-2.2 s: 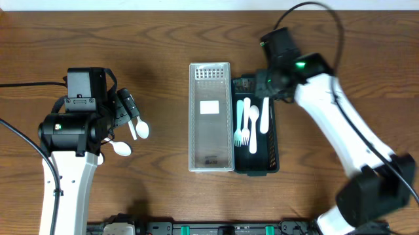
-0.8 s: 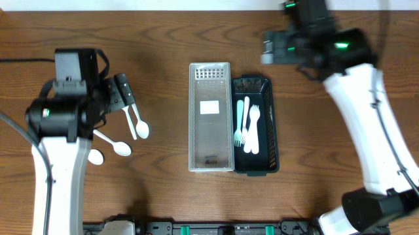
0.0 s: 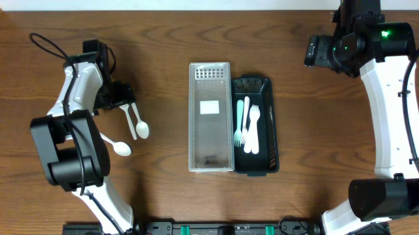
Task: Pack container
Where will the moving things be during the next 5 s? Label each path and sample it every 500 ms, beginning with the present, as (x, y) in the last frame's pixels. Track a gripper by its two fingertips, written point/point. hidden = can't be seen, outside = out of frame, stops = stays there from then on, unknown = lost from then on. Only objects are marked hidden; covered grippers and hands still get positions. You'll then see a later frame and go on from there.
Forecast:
white plastic spoon: (128, 118) (128, 118) (128, 118) (127, 118) (137, 119) (167, 121) (197, 123) (216, 124) stops
robot's left gripper: (99, 111)/(128, 102) (105, 119)/(133, 111) (114, 117)/(136, 111) (122, 114)/(128, 113) (125, 113)/(125, 113) (159, 88)/(160, 88) (213, 102)/(213, 102) (205, 110)/(218, 112) (123, 82)/(156, 81) (114, 105)/(140, 98) (125, 117)/(150, 112)

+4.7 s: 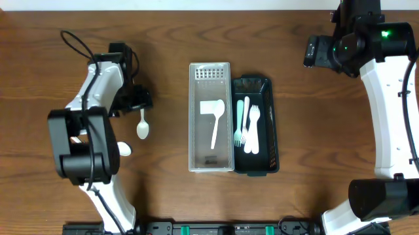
white plastic spoon: (142, 116) (142, 116) (145, 112) (147, 107) (185, 93) (209, 111) (208, 117) stops
robot's left gripper: (121, 113)/(146, 108) (127, 116)/(151, 112) (140, 115)/(142, 115) (143, 115)/(144, 115) (198, 82)/(198, 82) (216, 110)/(218, 111) (200, 93)/(219, 102) (62, 104)/(88, 90) (59, 148)/(77, 129) (71, 156)/(87, 137) (76, 159)/(93, 140)

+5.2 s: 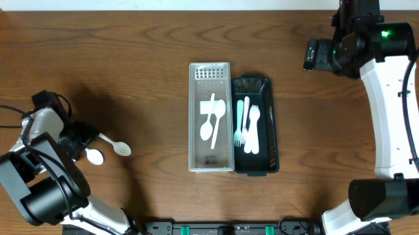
white plastic spoon: (85, 148) (86, 147) (88, 146) (90, 145) (96, 140) (172, 113) (195, 131) (209, 142) stops
robot's left gripper: (76, 157)/(93, 138) (76, 155)/(93, 136) (84, 147)/(91, 138) (88, 143)/(88, 143) (96, 133)/(97, 133) (182, 99)/(183, 99) (212, 120)/(212, 120) (203, 123)/(215, 128) (117, 91)/(148, 88) (87, 142)/(110, 117) (106, 152)/(127, 130)

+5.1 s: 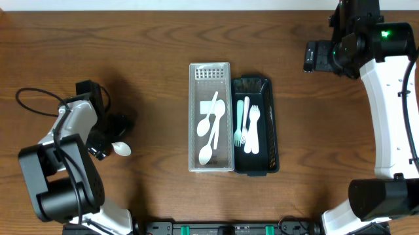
white plastic spoon: (111, 142) (111, 142) (115, 139) (116, 140) (128, 112) (200, 112) (208, 123) stops
robot's left gripper: (107, 152)/(128, 130) (110, 146)/(124, 130) (115, 141)/(120, 135) (117, 138)/(118, 137) (133, 102)/(134, 102) (204, 100)/(204, 101) (210, 118)/(215, 120) (191, 94)/(221, 103) (111, 30)/(148, 22) (84, 43)/(120, 34) (87, 117)/(124, 106)
robot's right gripper: (308, 61)/(343, 65) (308, 62)/(344, 65) (308, 62)/(344, 65) (308, 62)/(344, 65) (308, 61)/(343, 64) (307, 61)/(344, 63) (307, 62)/(344, 65) (307, 48)/(344, 51) (301, 3)/(337, 4) (322, 22)/(358, 24) (329, 60)/(367, 64)

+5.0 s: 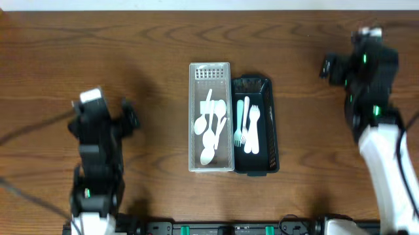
robot's left gripper: (86, 111)/(123, 101) (77, 130)/(116, 119) (83, 137)/(120, 126) (92, 157)/(127, 148) (94, 169)/(130, 160) (94, 169)/(130, 160) (94, 169)/(130, 160) (94, 168)/(130, 159) (115, 133)/(150, 135) (129, 129)/(163, 138) (128, 129)/(162, 137)
robot's right gripper: (329, 56)/(367, 60) (313, 128)/(349, 131) (311, 139)/(345, 142) (309, 153)/(344, 156) (313, 129)/(353, 128) (304, 131)/(341, 130) stops

